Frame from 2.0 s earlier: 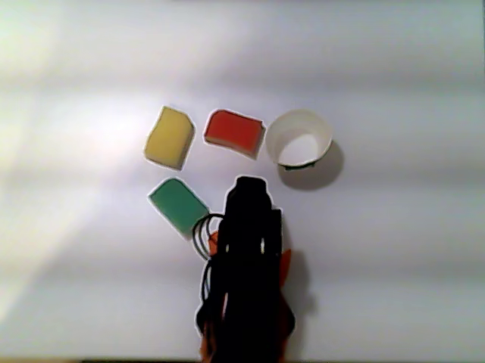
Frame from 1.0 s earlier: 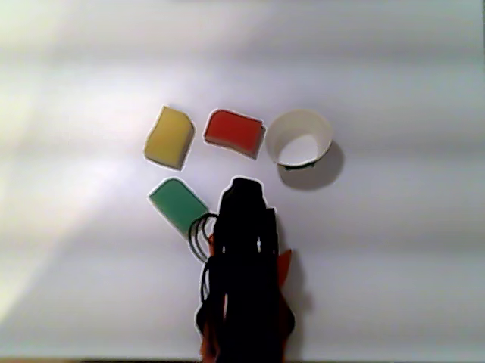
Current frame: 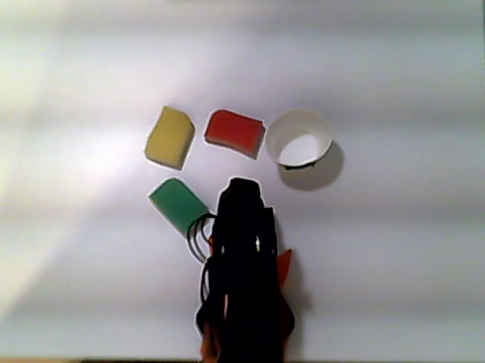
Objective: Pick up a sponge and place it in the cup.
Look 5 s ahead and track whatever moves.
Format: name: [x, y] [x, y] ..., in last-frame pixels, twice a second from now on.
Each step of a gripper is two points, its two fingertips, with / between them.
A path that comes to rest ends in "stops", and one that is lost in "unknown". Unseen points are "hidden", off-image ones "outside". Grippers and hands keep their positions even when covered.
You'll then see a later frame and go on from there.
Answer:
red sponge: [234, 133] [234, 133] [234, 133] [234, 133] [234, 133] [234, 133] [230, 126] hidden hidden hidden [297, 136]
black robot gripper: [244, 198]/[245, 204] [239, 181]/[241, 200] [235, 165]/[237, 195] [222, 122]/[230, 166] [224, 110]/[234, 154] [226, 110]/[236, 151] [226, 119]/[232, 140] [217, 86]/[223, 105] [246, 101]/[252, 120] [276, 116]/[280, 135] [290, 116]/[293, 147]

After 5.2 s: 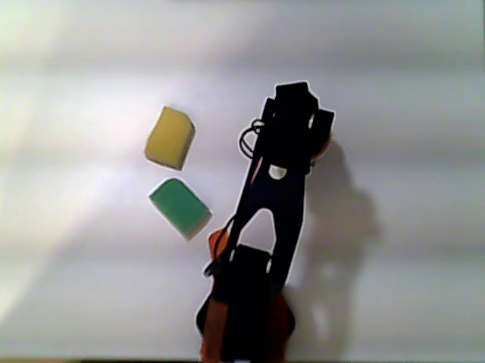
black robot gripper: [292, 112]/[293, 150] [273, 98]/[273, 107] [244, 101]/[245, 107] [239, 117]/[239, 123] [242, 156]/[242, 162] [248, 197]/[248, 203] stops

